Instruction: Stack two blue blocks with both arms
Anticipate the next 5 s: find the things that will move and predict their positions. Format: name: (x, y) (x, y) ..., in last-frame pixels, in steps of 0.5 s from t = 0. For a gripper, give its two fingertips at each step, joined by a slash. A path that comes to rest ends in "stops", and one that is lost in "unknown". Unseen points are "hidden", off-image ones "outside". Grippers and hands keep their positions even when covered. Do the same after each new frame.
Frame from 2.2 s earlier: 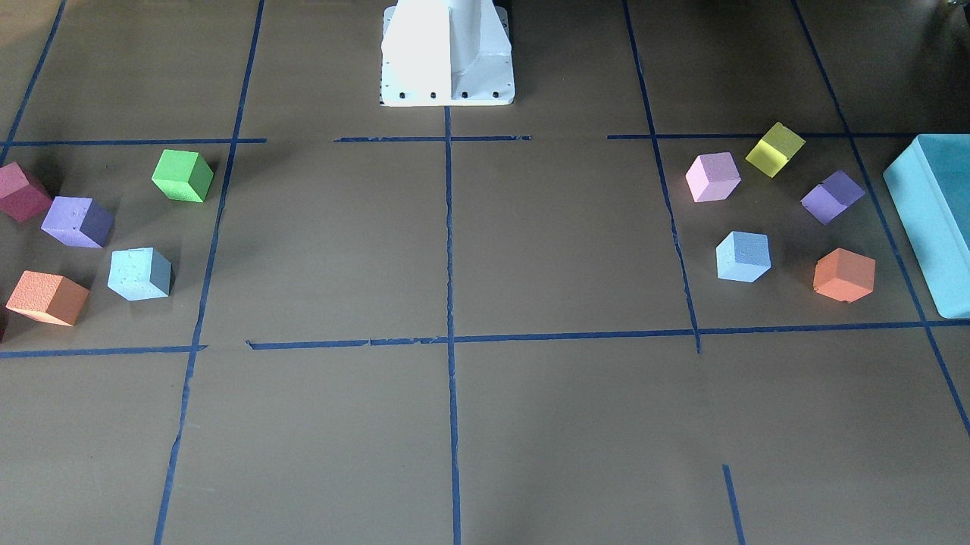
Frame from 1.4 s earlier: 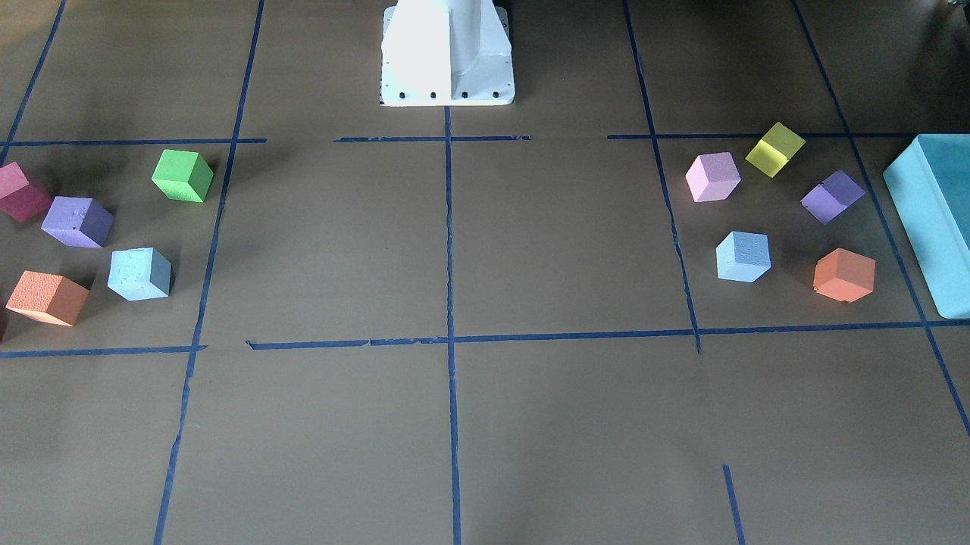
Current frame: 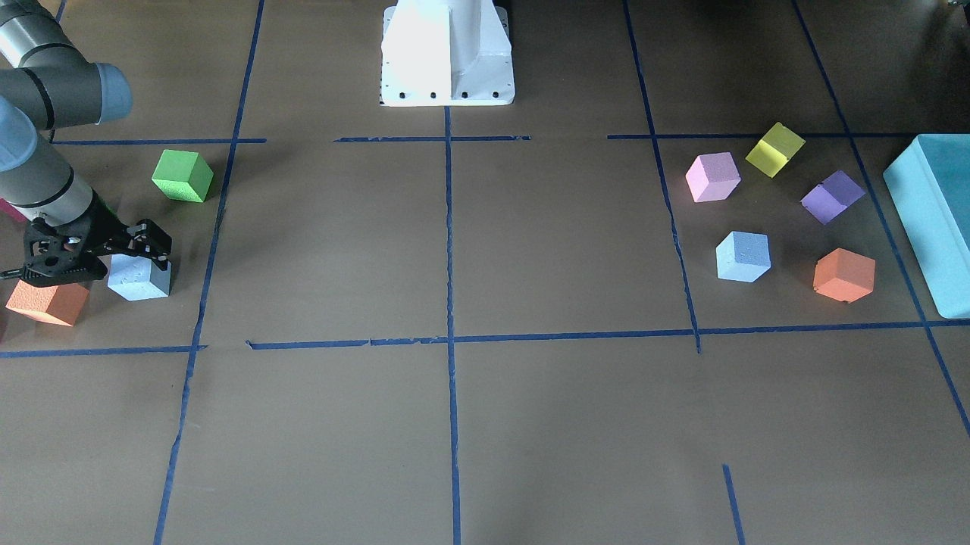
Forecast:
light blue block: (139, 274) (139, 274) (247, 275) (368, 275) (442, 276) (447, 277) (452, 278) stops
robot's left gripper: outside outside outside outside outside outside outside outside outside/(953, 213) (899, 235)/(845, 223) (802, 245)/(751, 239)
robot's right gripper: (164, 270)/(108, 277) (163, 278)/(124, 283) (248, 285)/(210, 289) (422, 296)/(385, 294) (461, 286)/(426, 282) (482, 280)/(429, 275) (449, 314)/(387, 310) (207, 328)/(132, 340) outside outside outside

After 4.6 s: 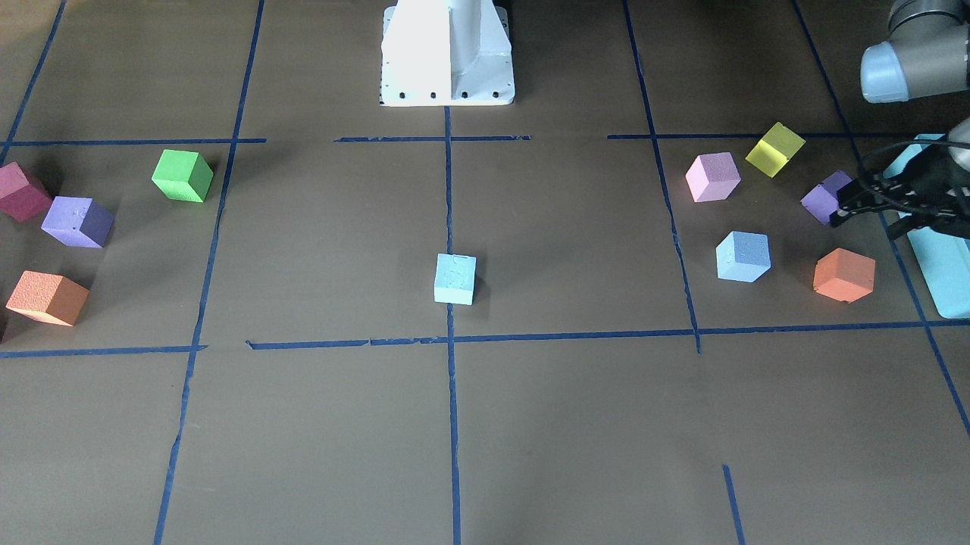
light blue block: (743, 256) (743, 256) (736, 256) (716, 255) (696, 255) (645, 255) (570, 257) (494, 259) (460, 261) stops
robot's left gripper: (883, 237)/(829, 226) (795, 246)/(744, 240) (767, 250)/(717, 245) (754, 262)/(707, 258) (716, 263)/(685, 259) (588, 248)/(553, 247) (485, 264)/(449, 262) (473, 270)/(438, 267) (479, 268)/(428, 265) (494, 267)/(433, 264) (682, 288)/(618, 276)

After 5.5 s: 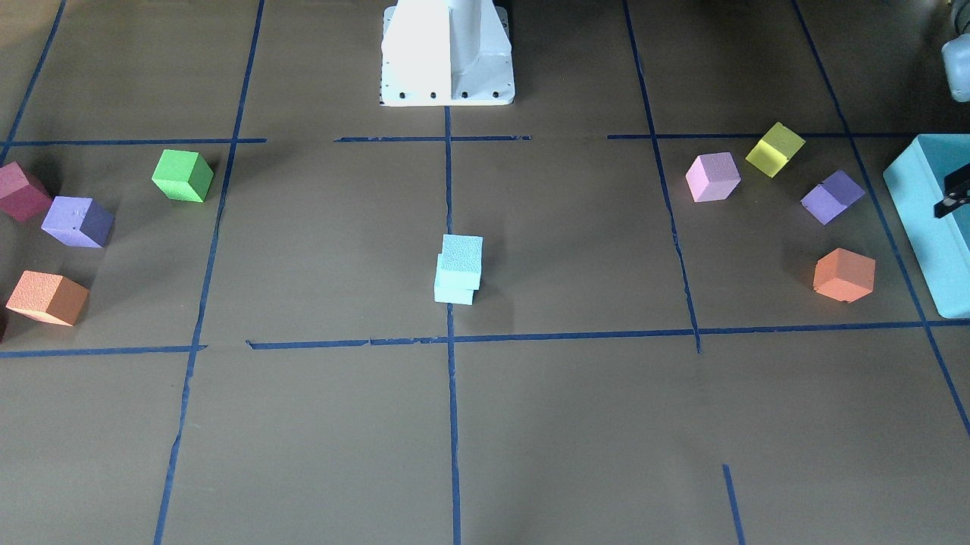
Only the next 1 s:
robot's left gripper: outside/(932, 220) outside outside

